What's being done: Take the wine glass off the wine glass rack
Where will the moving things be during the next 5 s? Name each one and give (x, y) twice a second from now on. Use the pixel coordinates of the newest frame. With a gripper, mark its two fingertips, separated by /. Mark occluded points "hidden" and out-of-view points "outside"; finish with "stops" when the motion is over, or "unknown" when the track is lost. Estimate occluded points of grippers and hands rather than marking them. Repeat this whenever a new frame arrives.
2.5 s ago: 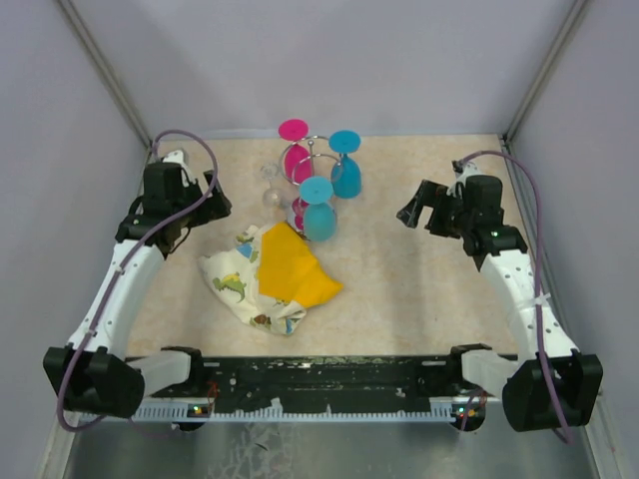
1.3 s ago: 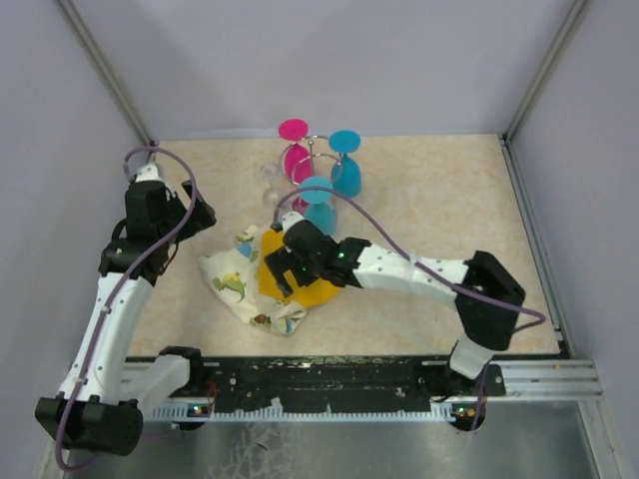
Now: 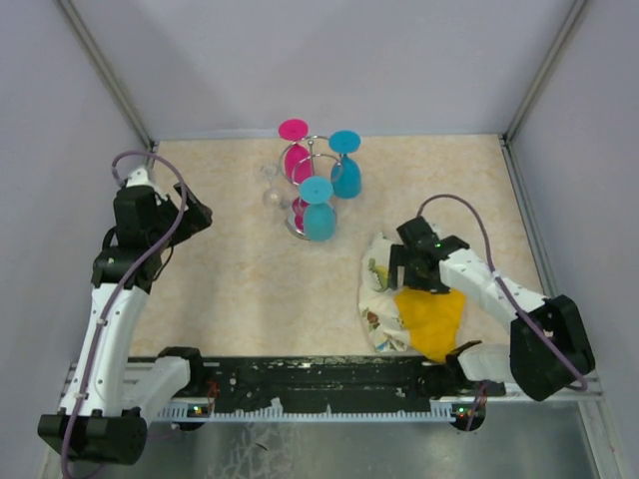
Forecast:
yellow and white patterned cloth: (409, 298) (428, 281) (442, 269) (455, 256) (480, 244) (505, 243) stops
robot's left gripper: (176, 227)/(207, 210) (173, 224)/(205, 208) (171, 224)/(204, 209) (174, 223)/(207, 209) (184, 228)/(216, 214) (190, 227)/(220, 214) (191, 219)/(221, 207) stops
robot's right gripper: (395, 287)/(431, 291) (416, 263)/(450, 271) (443, 231)/(475, 242) (409, 231)/(443, 240) (452, 257)/(484, 273) (420, 200)/(458, 212) (368, 163)/(382, 171) (357, 133)/(365, 140) (353, 133)/(358, 137) (347, 133)/(351, 137) (345, 139)/(345, 140)

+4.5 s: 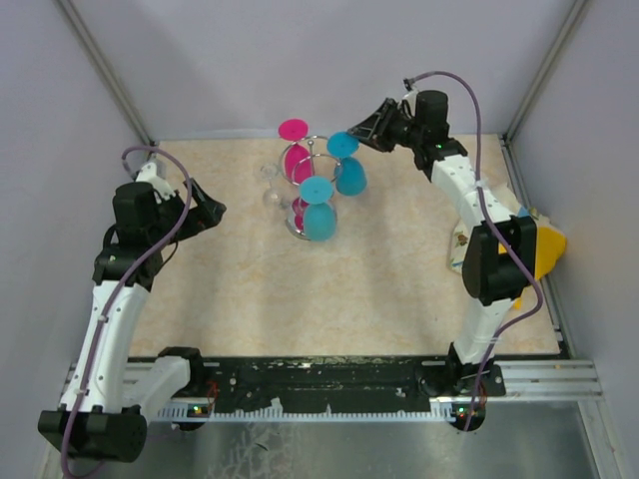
blue wine glass: (347, 165) (351, 164) (364, 160) (402, 158) (398, 196) (333, 265) (290, 282) (273, 290) (259, 299) (253, 303) (252, 303)
robot's left gripper: (193, 218)/(223, 206) (194, 218)/(224, 205) (194, 218)/(224, 205) (191, 217)/(221, 205) (219, 232)/(241, 219) (253, 284)/(262, 260) (260, 298)/(263, 265) (264, 299)/(263, 264) (265, 299)/(263, 264) stops
robot's right gripper: (347, 133)/(351, 137) (345, 139)/(345, 140) (364, 134)/(365, 135) (413, 128)/(413, 129) (414, 183)/(414, 183) (330, 263)/(330, 263) (283, 297)/(283, 296) (265, 310)/(265, 309) (250, 318)/(250, 317) (247, 322)/(247, 321) (245, 335)/(246, 297)

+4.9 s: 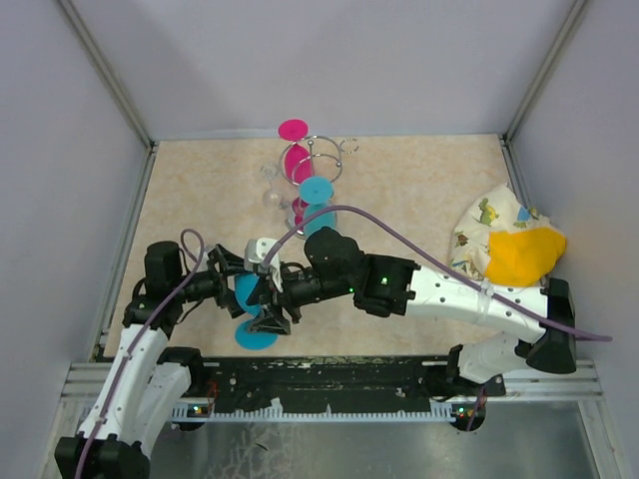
blue wine glass: (253, 304) (250, 290) (247, 275) (231, 251) (208, 232) (191, 212) (193, 195) (200, 189) (203, 195) (202, 200) (201, 205)
robot's left gripper: (267, 298)/(266, 268) (269, 292)/(267, 264) (265, 283)/(264, 258) (196, 227)/(213, 208) (162, 233)/(183, 213) (163, 199)/(188, 185) (168, 182)/(194, 172) (177, 178)/(205, 171) (180, 186)/(209, 178) (179, 193)/(210, 183) (171, 191)/(204, 178)
robot's right gripper: (245, 330)/(246, 305) (246, 323)/(257, 280) (265, 298)/(284, 255) (319, 269)/(351, 234) (322, 270)/(354, 237) (327, 266)/(360, 234) (331, 266)/(364, 235) (337, 265)/(370, 234) (340, 262)/(373, 232) (345, 261)/(379, 231) (344, 258)/(379, 230)

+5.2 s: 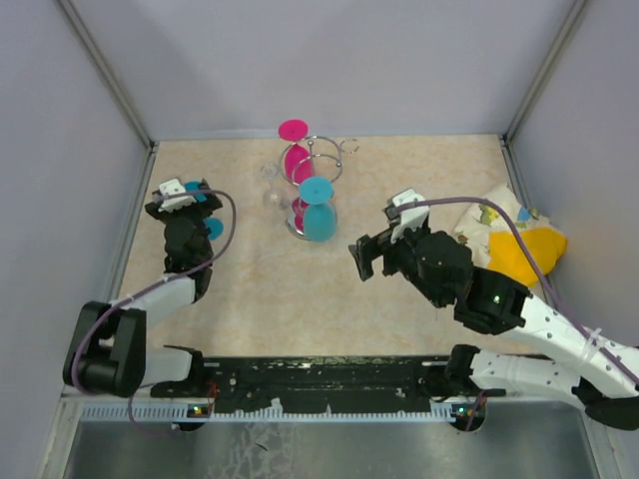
robot's left gripper: (168, 192)/(202, 179) (157, 207)/(189, 189) (208, 174)/(211, 173) (229, 180)/(241, 169) (246, 175)/(253, 164) (260, 176)/(264, 168) (264, 167)/(264, 167) (263, 167)/(263, 167) (252, 174)/(252, 173) stops
robot's right gripper: (351, 243)/(390, 223) (345, 204)/(354, 204) (329, 199)/(339, 200) (344, 190)/(354, 190) (350, 195)/(364, 195) (358, 196)/(372, 197) (361, 196)/(375, 197) (366, 197)/(380, 198) (366, 199)/(380, 200) (362, 199)/(377, 200) (333, 187)/(354, 185)

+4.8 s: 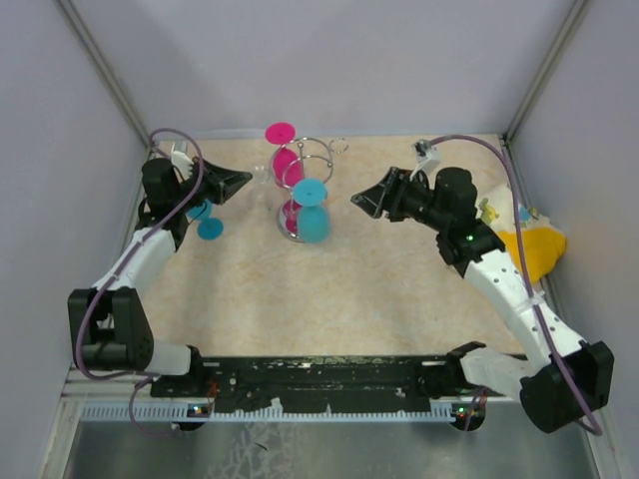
clear wine glass: (261, 192) (261, 191) (256, 192) (246, 193) (233, 194) (234, 205) (247, 225) (260, 244) (266, 258) (267, 266) (268, 273)
robot's left gripper: (250, 174)/(250, 174) (251, 175)/(251, 175) (246, 177)/(246, 177) (233, 177)/(233, 177) (221, 182)/(221, 182) (218, 188)/(218, 188) (228, 219)/(228, 219) (243, 264)/(243, 264) (243, 288)/(243, 288) (244, 294)/(244, 294) (244, 296)/(244, 296)
robot's right gripper: (354, 197)/(370, 197) (311, 159)/(332, 152) (312, 164)/(331, 157) (324, 168)/(345, 160) (331, 174)/(352, 166) (339, 190)/(366, 181) (335, 238)/(356, 236) (331, 243)/(342, 249) (306, 250)/(309, 265) (282, 243)/(280, 263) (263, 242)/(263, 264)

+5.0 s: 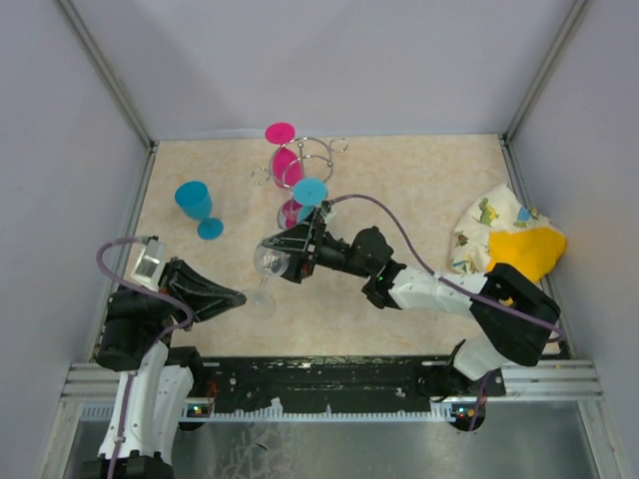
clear wine glass: (268, 273) (268, 273) (267, 272) (266, 263) (271, 258) (349, 236) (404, 230) (419, 212) (426, 195) (426, 191) (422, 197)
robot's left gripper: (244, 296)/(244, 296) (245, 298)/(245, 298) (245, 303)/(245, 303) (246, 302)/(246, 304) (247, 282)/(247, 314) (246, 272)/(247, 305) (245, 254)/(249, 280) (244, 249)/(251, 271) (245, 239)/(252, 254) (245, 233)/(251, 248) (245, 233)/(251, 250)
robot's right gripper: (262, 243)/(262, 264) (260, 243)/(260, 261) (259, 242)/(257, 258) (255, 238)/(255, 253) (262, 232)/(261, 246) (357, 204)/(362, 214) (399, 212)/(416, 226) (422, 191)/(444, 204) (433, 168)/(460, 175) (426, 169)/(451, 174) (425, 172)/(450, 177)

